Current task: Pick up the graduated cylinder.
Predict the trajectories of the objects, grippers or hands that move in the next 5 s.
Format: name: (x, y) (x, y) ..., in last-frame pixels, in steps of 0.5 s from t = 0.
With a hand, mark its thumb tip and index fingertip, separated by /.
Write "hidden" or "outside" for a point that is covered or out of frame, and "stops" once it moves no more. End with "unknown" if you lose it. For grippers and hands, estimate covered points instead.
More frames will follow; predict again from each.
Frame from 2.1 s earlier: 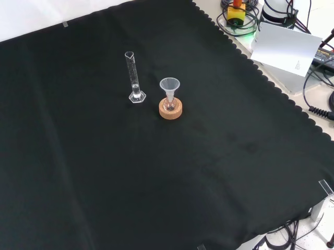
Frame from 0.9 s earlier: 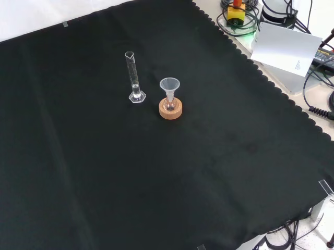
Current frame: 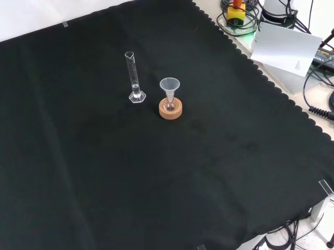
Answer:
five-fingered robot hand: outside (136, 14)/(107, 8) (135, 19)/(102, 11) (134, 9)/(101, 3) (140, 31)/(105, 23) (149, 52)/(117, 50) (150, 58)/(118, 57) (147, 66)/(117, 67) (145, 70)/(117, 73) (145, 74)/(119, 77) (145, 74)/(119, 79)

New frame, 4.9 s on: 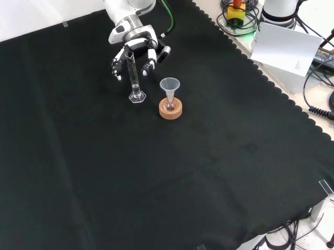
glass graduated cylinder: (134, 78) (134, 78) (134, 78) (134, 78) (134, 78) (134, 78) (134, 78) (134, 78) (133, 78) (132, 70) (131, 63)
five-fingered robot hand: (145, 74)/(119, 79) (145, 76)/(121, 81) (144, 76)/(121, 82) (143, 77)/(121, 83) (143, 78)/(122, 84) (142, 79)/(122, 85) (142, 80)/(123, 86) (141, 81)/(124, 87) (140, 83)/(127, 87) (139, 76)/(126, 80) (138, 69)/(125, 72)

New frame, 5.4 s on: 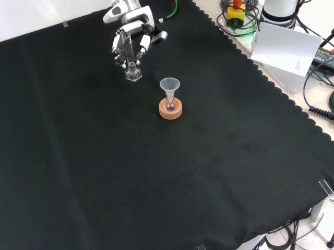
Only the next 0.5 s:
glass graduated cylinder: (130, 57) (143, 47)
five-fingered robot hand: (138, 63)/(124, 66) (151, 53)/(137, 57)

